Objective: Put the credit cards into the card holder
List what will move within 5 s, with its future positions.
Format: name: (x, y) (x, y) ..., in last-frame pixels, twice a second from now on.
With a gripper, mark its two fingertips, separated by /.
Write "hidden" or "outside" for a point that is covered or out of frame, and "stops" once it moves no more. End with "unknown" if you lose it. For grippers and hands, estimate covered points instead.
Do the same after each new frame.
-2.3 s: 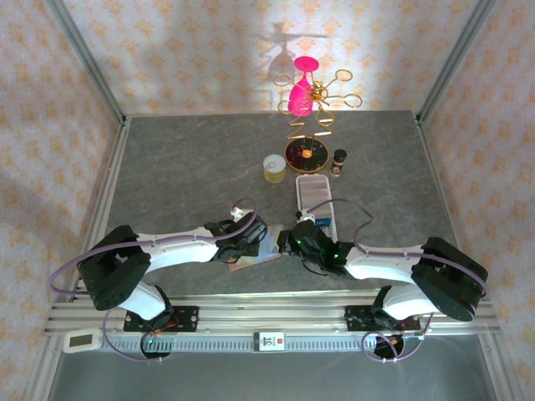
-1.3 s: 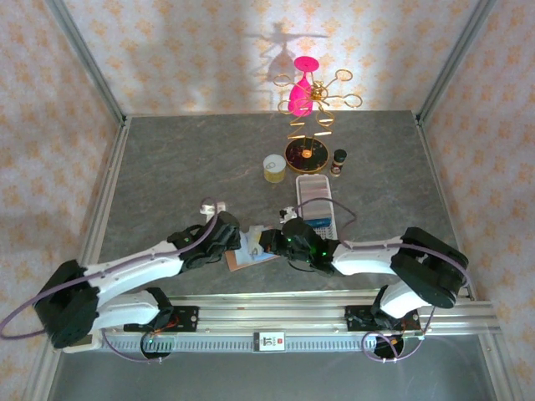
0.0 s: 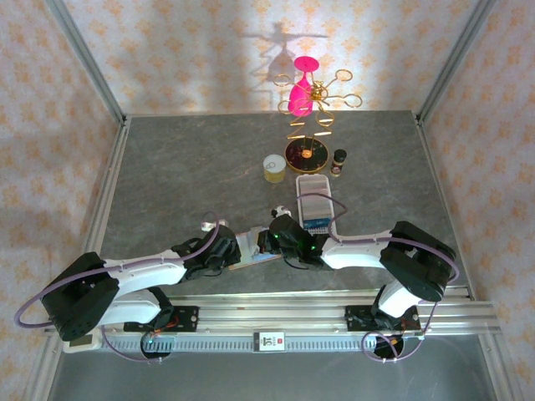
brown card holder with clear sleeves: (252, 248) (252, 248) (252, 248) (251, 248) (248, 248) (242, 247) (241, 247) (242, 248) (246, 249) (257, 253) (261, 255)
pale grey credit card: (257, 241) (257, 241) (254, 244) (249, 247) (246, 247) (248, 242) (248, 239) (249, 239) (250, 240) (257, 240) (265, 241)
robot's left gripper: (236, 251)/(237, 250) (236, 251)/(237, 250) (235, 251)/(236, 251) (233, 251)/(236, 250) (224, 250)/(232, 248) (211, 252)/(226, 248) (208, 251)/(227, 247) (212, 250)/(225, 249) (223, 246)/(231, 246) (238, 249)/(243, 248) (239, 249)/(243, 249)
robot's right gripper: (260, 238)/(260, 238) (261, 237)/(261, 237) (260, 238)/(260, 238) (253, 242)/(253, 242) (251, 244)/(251, 245) (251, 237)/(251, 237) (250, 234)/(250, 234) (251, 235)/(251, 235) (254, 236)/(254, 236) (257, 235)/(257, 235) (269, 236)/(269, 236)

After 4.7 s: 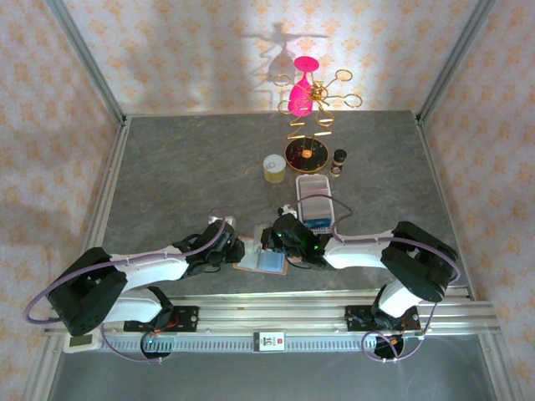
pale grey credit card: (261, 239) (267, 242) (264, 251) (262, 254) (260, 254) (259, 254) (256, 254) (253, 253) stops
robot's right gripper: (263, 235)/(264, 235) (271, 239)/(272, 239) (267, 245)/(267, 245) (267, 250)/(267, 250) (267, 252)/(267, 252) (263, 251)/(263, 252) (261, 251)/(267, 252) (262, 251)/(262, 252) (257, 252)/(258, 252) (265, 248)/(272, 250) (266, 252)/(273, 254)

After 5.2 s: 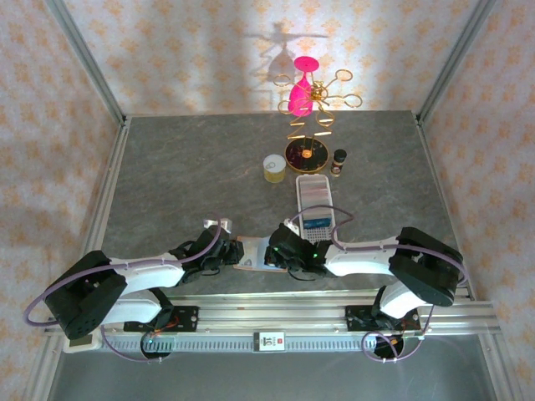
robot's left gripper: (238, 249)/(242, 249) (237, 249)/(242, 249) (221, 251)/(232, 248) (211, 243)/(221, 239) (223, 236)/(231, 234) (224, 236)/(235, 234) (226, 240)/(237, 238) (227, 243)/(237, 241) (227, 244)/(237, 242) (228, 245)/(238, 243) (229, 248)/(241, 246)
robot's right gripper: (268, 254)/(268, 254) (268, 249)/(268, 249) (248, 250)/(254, 251) (245, 241)/(256, 242) (280, 220)/(294, 198) (328, 228)/(330, 203) (320, 229)/(319, 207) (317, 221)/(316, 209) (317, 217)/(317, 211) (319, 216)/(319, 214) (315, 219)/(315, 218)

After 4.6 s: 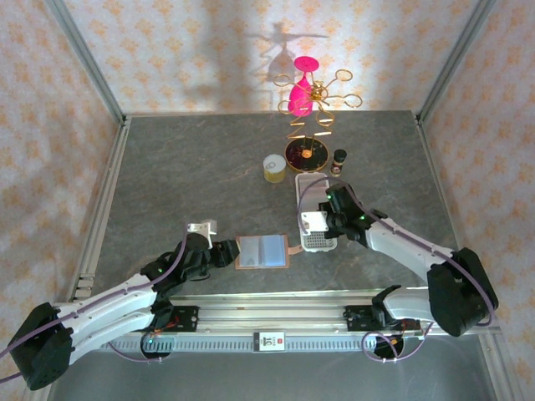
blue credit card: hidden hidden (297, 218) (282, 239) (268, 247) (266, 246) (263, 246) (262, 246) (262, 248) stops
robot's left gripper: (228, 246)/(238, 244) (231, 248)/(243, 246) (231, 246)/(247, 245) (232, 249)/(247, 249) (233, 252)/(247, 252) (236, 252)/(247, 252) (238, 252)/(245, 252) (237, 252)/(245, 252) (237, 253)/(245, 253) (237, 254)/(245, 254) (233, 255)/(244, 255)
robot's right gripper: (320, 217)/(319, 216) (312, 216)/(312, 216) (302, 205)/(302, 205) (285, 243)/(285, 243) (271, 247)/(271, 247) (269, 246)/(269, 246) (266, 247)/(267, 247) (267, 246)/(267, 246) (264, 248)/(264, 248) (265, 251)/(265, 251) (261, 252)/(261, 252)

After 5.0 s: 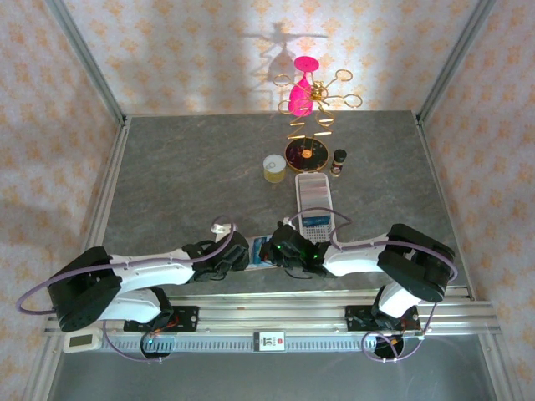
blue credit card: (260, 251) (259, 256) (258, 255) (258, 255) (258, 255) (256, 255) (251, 255) stops
robot's right gripper: (261, 252)/(261, 252) (262, 256)/(262, 256) (261, 256)/(261, 256) (260, 252)/(269, 254) (257, 253)/(262, 253) (263, 252)/(270, 252) (262, 253)/(262, 253) (255, 254)/(255, 254) (256, 247)/(261, 247) (267, 255)/(276, 257) (266, 256)/(274, 257)

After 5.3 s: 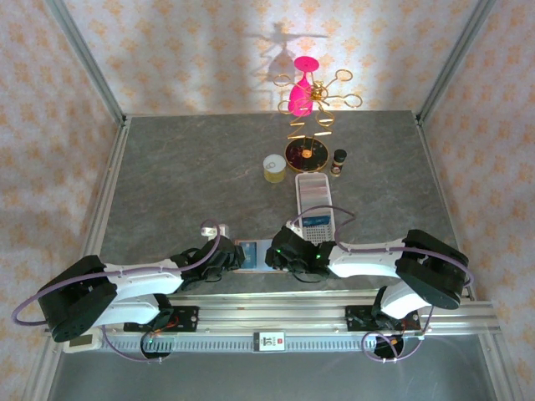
robot's left gripper: (236, 254)/(242, 253) (236, 254)/(242, 253) (236, 254)/(242, 253) (235, 254)/(247, 251) (215, 258)/(228, 253) (227, 247)/(240, 245) (232, 253)/(245, 252) (231, 257)/(244, 256) (232, 261)/(245, 260) stops
robot's right gripper: (269, 256)/(276, 258) (266, 255)/(272, 257) (272, 254)/(272, 254) (262, 252)/(265, 253) (238, 249)/(248, 251) (262, 212)/(272, 204) (318, 225)/(323, 203) (322, 230)/(321, 210) (316, 220)/(314, 207) (316, 216)/(315, 210) (317, 215)/(317, 213)

